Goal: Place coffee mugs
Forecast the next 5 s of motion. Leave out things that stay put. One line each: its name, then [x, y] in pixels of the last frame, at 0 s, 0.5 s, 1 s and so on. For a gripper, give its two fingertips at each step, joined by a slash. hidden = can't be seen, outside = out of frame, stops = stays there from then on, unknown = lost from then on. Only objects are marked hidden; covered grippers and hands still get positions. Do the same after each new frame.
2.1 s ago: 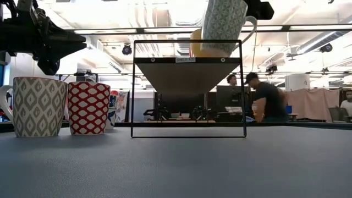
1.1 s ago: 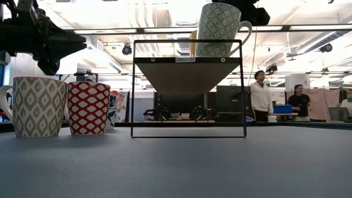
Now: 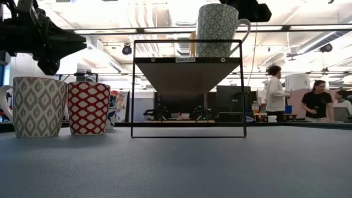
green patterned mug: [218, 34] [216, 34] [213, 35] [213, 35] [213, 35] [212, 35] stops
blue and white mug: [103, 112] [103, 112] [103, 112] [103, 112] [103, 112] [103, 112] [103, 112] [103, 112] [103, 112] [102, 111] [109, 96]
robot's left gripper: [86, 45]/[85, 41] [86, 45]/[85, 41] [86, 45]/[85, 41] [86, 45]/[85, 41] [84, 42]/[85, 38] [82, 50]/[83, 48] [97, 64]/[98, 63] [109, 86]/[110, 85] [111, 98]/[113, 98] [109, 109]/[109, 109] [113, 94]/[113, 94]
robot's right gripper: [226, 33]/[228, 36] [223, 23]/[225, 26] [226, 2]/[227, 6] outside outside [242, 25]/[242, 29] [251, 29]/[251, 34] [300, 74]/[300, 78] [312, 83]/[312, 87] stops

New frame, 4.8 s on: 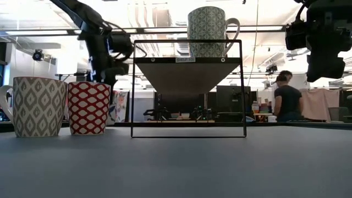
blue and white mug: [103, 109] [118, 77] [136, 54] [146, 52] [151, 56] [155, 58] [159, 59] [162, 61] [162, 61] [162, 61] [165, 61]
robot's left gripper: [110, 104]/[110, 104] [125, 73]/[125, 73] [139, 51]/[139, 51] [148, 51]/[148, 51] [153, 57]/[153, 57] [157, 57]/[157, 57] [162, 54]/[161, 54] [167, 41]/[167, 40] [151, 38]/[152, 36] [147, 57]/[151, 55] [152, 58]/[153, 58]

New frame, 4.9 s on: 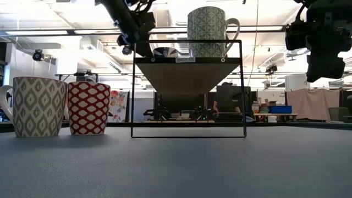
blue and white mug: [164, 61] [168, 63] [170, 65] stops
red lattice mug: [87, 108] [87, 108] [87, 108] [87, 108] [87, 108] [87, 108] [87, 108] [87, 108] [87, 108] [89, 108] [99, 99]
robot's left gripper: [151, 59]/[152, 58] [156, 59]/[159, 58] [160, 61]/[161, 60] [159, 63]/[161, 63] [161, 62]/[163, 62] [159, 57]/[163, 56] [137, 49]/[141, 46] [94, 58]/[98, 57] [83, 84]/[87, 84] [89, 95]/[91, 96] [98, 86]/[98, 86]

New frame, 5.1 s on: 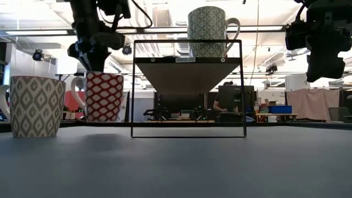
red lattice mug: [102, 96] [121, 68] [135, 52] [144, 50] [152, 52] [156, 54] [161, 56] [163, 57] [165, 58] [165, 58] [162, 58]
robot's left gripper: [100, 83]/[100, 83] [120, 55]/[120, 55] [129, 43]/[129, 43] [138, 47]/[138, 47] [146, 50]/[146, 50] [153, 53]/[154, 52] [159, 55]/[161, 54] [162, 51]/[163, 50] [162, 37]/[163, 35] [163, 41]/[163, 39] [166, 49]/[166, 48]

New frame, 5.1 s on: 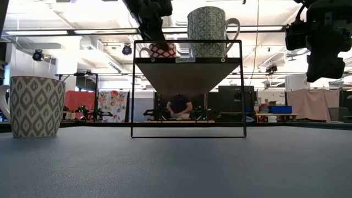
robot's left gripper: [167, 49]/[167, 49] [171, 47]/[171, 47] [171, 48]/[171, 48] [170, 49]/[170, 49] [170, 49]/[170, 48] [172, 46]/[173, 45] [153, 21]/[154, 19] [79, 25]/[79, 22] [47, 63]/[45, 59] [39, 87]/[37, 85] [43, 75]/[42, 72]

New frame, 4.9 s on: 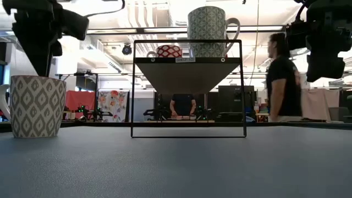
gray diamond-patterned mug: [35, 106] [35, 106] [35, 106] [55, 90] [90, 61] [115, 48] [137, 45] [152, 45] [157, 47] [159, 48] [162, 47]
robot's left gripper: [43, 78]/[42, 75] [36, 78]/[34, 75] [38, 92]/[37, 92] [50, 74]/[50, 74] [90, 45]/[90, 45] [114, 33]/[114, 33] [140, 29]/[140, 29] [150, 35]/[150, 35] [159, 38]/[159, 38] [167, 33]/[167, 32] [174, 32]/[174, 30]

